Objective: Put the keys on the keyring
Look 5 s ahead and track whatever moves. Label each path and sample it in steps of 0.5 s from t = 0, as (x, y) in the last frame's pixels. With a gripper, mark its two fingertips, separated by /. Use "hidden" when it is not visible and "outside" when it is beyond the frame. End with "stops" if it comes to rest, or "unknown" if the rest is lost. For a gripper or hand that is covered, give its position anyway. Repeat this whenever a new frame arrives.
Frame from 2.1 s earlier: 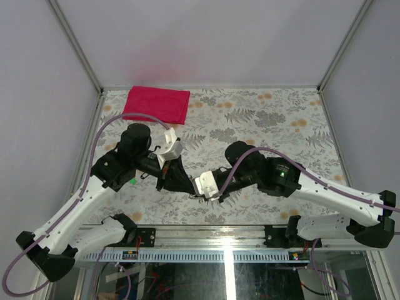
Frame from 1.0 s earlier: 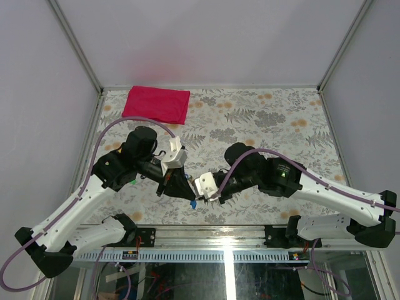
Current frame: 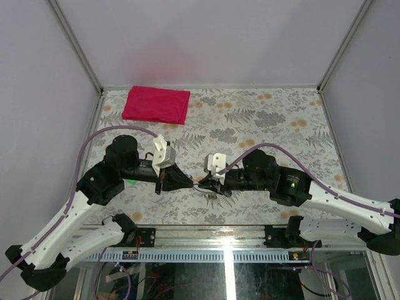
large metal keyring with clips: (205, 189) (211, 185) (217, 182) (220, 179) (216, 174) (212, 169) (209, 165) (210, 167) (211, 168) (206, 171) (204, 167)
key with solid blue head: hidden hidden (207, 173) (211, 168) (208, 164) (204, 160) (202, 157) (201, 159) (201, 162) (198, 172) (196, 166)
robot's left gripper: (194, 184)/(194, 186) (193, 177)/(193, 184) (190, 168)/(194, 178) (188, 158)/(196, 168) (195, 161)/(200, 168) (199, 162)/(204, 169) (203, 161)/(206, 166) (206, 163)/(207, 164) (205, 168)/(205, 168) (198, 169)/(198, 169) (197, 163)/(198, 164)
robot's right gripper: (199, 184)/(199, 183) (203, 177)/(203, 176) (213, 169)/(214, 168) (215, 165)/(216, 164) (211, 158)/(212, 158) (208, 153)/(209, 153) (206, 154)/(207, 153) (206, 157)/(207, 156) (210, 156)/(214, 155) (229, 152)/(242, 147) (222, 179)/(228, 168)

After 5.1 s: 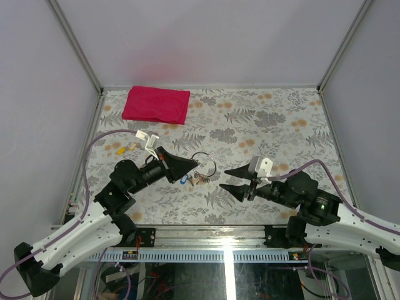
robot's right gripper: (219, 184)/(223, 172) (207, 187)/(210, 175) (205, 186)/(208, 176) (205, 185)/(209, 174) (206, 182)/(207, 176) (208, 179)/(210, 175) (206, 182)/(208, 174) (205, 182)/(207, 174) (206, 180)/(207, 176) stops

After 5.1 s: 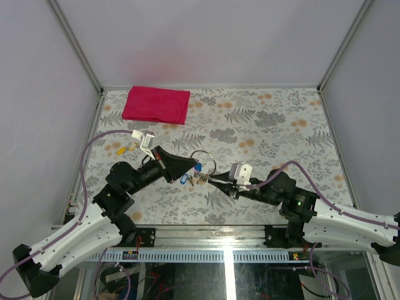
large metal keyring with clips: (203, 164) (203, 164) (203, 165) (203, 165) (205, 173) (208, 179) (211, 174) (215, 176) (214, 179) (213, 180) (212, 181)
key with solid blue head: (198, 167) (199, 167) (199, 167) (198, 168) hidden hidden (216, 185) (225, 197) (214, 201) hidden (220, 198)
robot's left gripper: (196, 160)/(196, 160) (196, 160)/(197, 160) (196, 160)/(197, 161) (196, 160)/(197, 161) (196, 161)/(198, 162) (194, 161)/(197, 164) (190, 160)/(195, 167) (187, 156)/(196, 172) (199, 168)/(209, 187) (205, 164)/(217, 183) (211, 168)/(218, 182)
robot's right gripper: (208, 180)/(209, 177) (208, 180)/(209, 177) (209, 181)/(210, 178) (209, 181)/(210, 178) (207, 183)/(208, 180) (210, 179)/(211, 177) (215, 178)/(217, 175) (220, 174)/(221, 172) (218, 180)/(219, 178) (217, 182)/(219, 181) (218, 185)/(219, 184)

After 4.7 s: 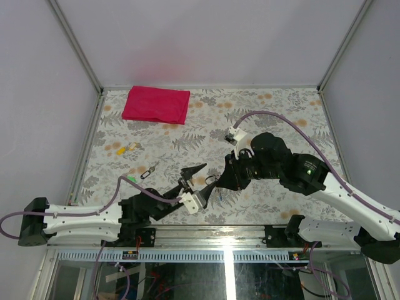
large metal keyring with clips: (212, 181) (212, 182) hidden (215, 183) (218, 183) (219, 186) (215, 179) (214, 177) (214, 176) (212, 177) (213, 173)
key with solid blue head: (220, 196) (220, 200) (220, 200) hidden hidden (219, 197) (215, 190) (212, 189) (212, 188) hidden hidden
robot's left gripper: (208, 166)/(217, 181) (214, 169)/(220, 181) (219, 176)/(222, 182) (219, 179)/(220, 181) (217, 183)/(218, 186) (217, 189)/(218, 191) (215, 182)/(216, 184) (215, 180)/(216, 182) (214, 179)/(216, 181) (214, 178)/(216, 180) (207, 169)/(216, 180)
robot's right gripper: (217, 183)/(218, 182) (218, 187)/(219, 185) (218, 187)/(219, 185) (219, 188)/(221, 186) (227, 182)/(231, 173) (231, 190)/(232, 177) (220, 183)/(222, 173) (215, 181)/(217, 172) (213, 179)/(214, 175) (212, 176)/(212, 176) (215, 159)/(215, 159)

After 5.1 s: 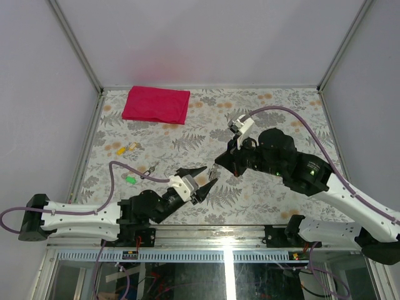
large metal keyring with clips: (214, 172) (214, 173) (214, 174) (212, 173) (211, 173) (213, 174) (212, 171) (211, 170) (209, 171) (206, 171) hidden
key with solid blue head: hidden hidden (216, 186) (215, 181) (211, 188) (217, 186) (212, 189) (210, 183) (210, 181) (206, 185) hidden
robot's left gripper: (208, 168)/(217, 179) (213, 165)/(220, 173) (215, 164)/(220, 169) (216, 165)/(219, 169) (215, 164)/(219, 168) (216, 163)/(217, 165) (213, 162)/(215, 163) (213, 162)/(215, 164) (212, 162)/(214, 163) (200, 161)/(202, 162) (179, 149)/(181, 150)
robot's right gripper: (216, 159)/(216, 159) (219, 160)/(219, 160) (217, 162)/(217, 162) (217, 162)/(217, 162) (216, 163)/(216, 163) (215, 162)/(215, 162) (219, 161)/(224, 157) (217, 159)/(222, 155) (216, 160)/(223, 154) (231, 159)/(241, 154) (213, 177)/(223, 173)

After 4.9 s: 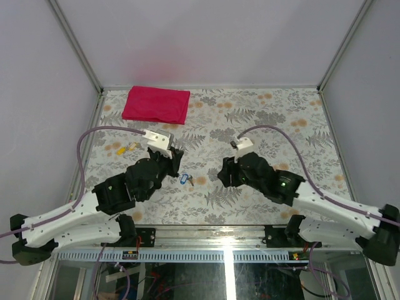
large metal keyring with clips: hidden (167, 152) (156, 150) (153, 151) (153, 151) (153, 151) (157, 151) (162, 152) stops
key with solid blue head: hidden (183, 167) (170, 163) (156, 163) (159, 163) (160, 162) (164, 163) (169, 165) stops
key with blue label tag: (187, 179) (187, 179) (187, 179) (187, 180) (187, 181) (189, 182) (199, 187) (214, 194) (212, 198) stops
robot's left gripper: (180, 150)/(182, 151) (166, 139)/(168, 139) (152, 135)/(154, 135) (149, 136)/(151, 136) (149, 136)/(151, 136) (149, 136)/(151, 136) (157, 137)/(158, 138) (162, 139)/(164, 139) stops
robot's right gripper: (218, 175)/(228, 171) (195, 179)/(202, 173) (183, 176)/(188, 172) (184, 178)/(188, 173) (184, 178)/(188, 174) (187, 176)/(187, 176) (194, 171)/(194, 171) (215, 187)/(215, 187) (211, 195)/(214, 193) (212, 196)/(216, 192) (211, 194)/(219, 189)

